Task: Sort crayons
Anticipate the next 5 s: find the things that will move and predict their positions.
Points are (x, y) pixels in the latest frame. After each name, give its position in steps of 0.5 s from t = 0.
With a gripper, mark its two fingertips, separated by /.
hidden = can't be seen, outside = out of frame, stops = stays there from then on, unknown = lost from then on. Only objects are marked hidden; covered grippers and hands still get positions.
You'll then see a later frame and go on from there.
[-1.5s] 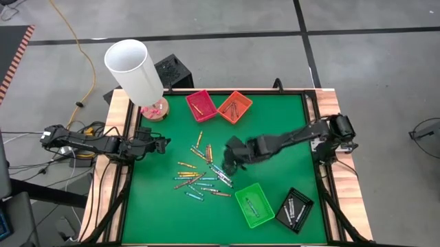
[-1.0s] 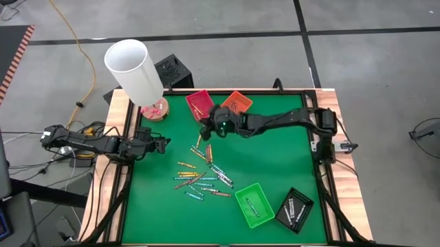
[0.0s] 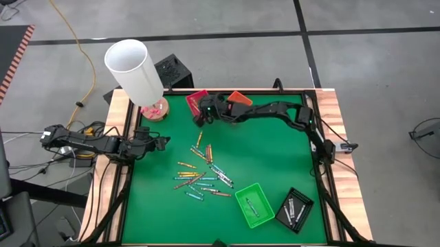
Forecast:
robot's left gripper: (165, 137)/(170, 137) (165, 137)/(170, 136) (165, 136)/(169, 135) (165, 136)/(169, 135) (166, 138)/(171, 139) (175, 139)/(177, 144) (178, 147)/(178, 153) (179, 148)/(179, 155) (179, 145)/(179, 151) stops
robot's right gripper: (199, 106)/(199, 106) (205, 100)/(205, 100) (203, 103)/(203, 103) (202, 105)/(203, 104) (198, 104)/(200, 102) (207, 129)/(209, 125) (235, 156)/(236, 152) (219, 165)/(220, 161) (205, 159)/(205, 155) (217, 146)/(216, 142) (245, 130)/(245, 126)

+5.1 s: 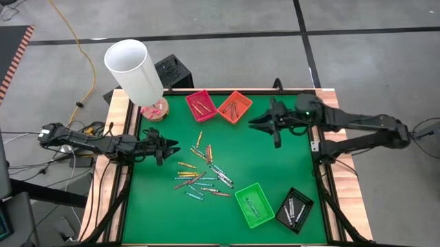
robot's left gripper: (178, 142)/(179, 147) (177, 139)/(179, 144) (177, 138)/(179, 143) (177, 139)/(179, 143) (177, 139)/(179, 143) (176, 137)/(179, 141) (176, 136)/(178, 140) (176, 137)/(179, 141) (177, 139)/(179, 143) (172, 130)/(175, 135) (169, 129)/(171, 133)
robot's right gripper: (248, 128)/(247, 124) (232, 133)/(232, 129) (221, 129)/(221, 126) (242, 132)/(241, 128) (252, 122)/(253, 119) (246, 127)/(247, 123) (246, 130)/(246, 126) (250, 132)/(250, 127) (253, 130)/(253, 126) (271, 126)/(270, 122) (265, 125)/(266, 120)

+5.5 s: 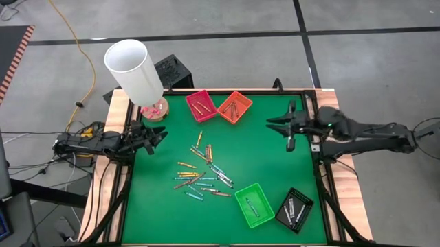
robot's right gripper: (260, 128)/(261, 124) (261, 125)/(261, 122) (261, 123)/(262, 119) (259, 124)/(259, 121) (238, 128)/(238, 125) (208, 133)/(208, 129) (197, 139)/(196, 135) (199, 137)/(198, 134) (197, 138)/(195, 135) (199, 141)/(197, 139) (203, 143)/(201, 141)

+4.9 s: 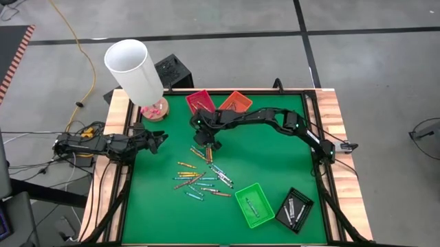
yellow crayon: hidden (209, 141) (210, 141) (210, 142) (209, 142) (209, 142) (203, 133) (192, 117) (192, 99) (198, 100) (201, 104)
yellow crayon: (211, 153) (221, 155) (229, 156) (235, 157) (241, 158) (245, 158) stops
robot's right gripper: (201, 143)/(199, 141) (201, 140)/(199, 137) (209, 136)/(207, 133) (210, 140)/(208, 137) (212, 144)/(210, 142) (213, 140)/(213, 140) (208, 136)/(208, 136) (196, 125)/(196, 125) (194, 98)/(194, 98) (199, 102)/(199, 102) (204, 105)/(204, 105)

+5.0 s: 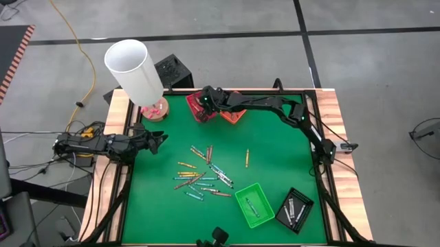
yellow crayon: (247, 158) (247, 158) (247, 158) (247, 158) (247, 158) (247, 158) (247, 158) (248, 157) hidden (204, 112) (200, 105)
robot's right gripper: (204, 105)/(204, 105) (201, 106)/(204, 102) (209, 122)/(212, 117) (232, 153)/(235, 149) (248, 155)/(253, 152) (248, 156)/(253, 155) (245, 158)/(249, 157) (246, 158)/(246, 158) (231, 149)/(231, 149) (201, 120)/(201, 120) (199, 104)/(199, 104)

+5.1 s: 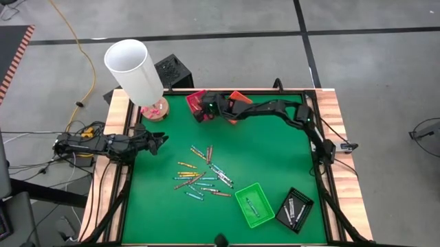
robot's left gripper: (165, 133)/(168, 136) (165, 133)/(168, 137) (166, 134)/(169, 137) (167, 136)/(169, 140) (168, 142)/(170, 145) (168, 143)/(170, 146) (167, 139)/(170, 142) stops
robot's right gripper: (200, 103)/(200, 103) (199, 104)/(202, 101) (205, 138)/(207, 132) (219, 171)/(223, 165) (204, 160)/(206, 154) (212, 161)/(216, 156) (216, 168)/(219, 163) stops

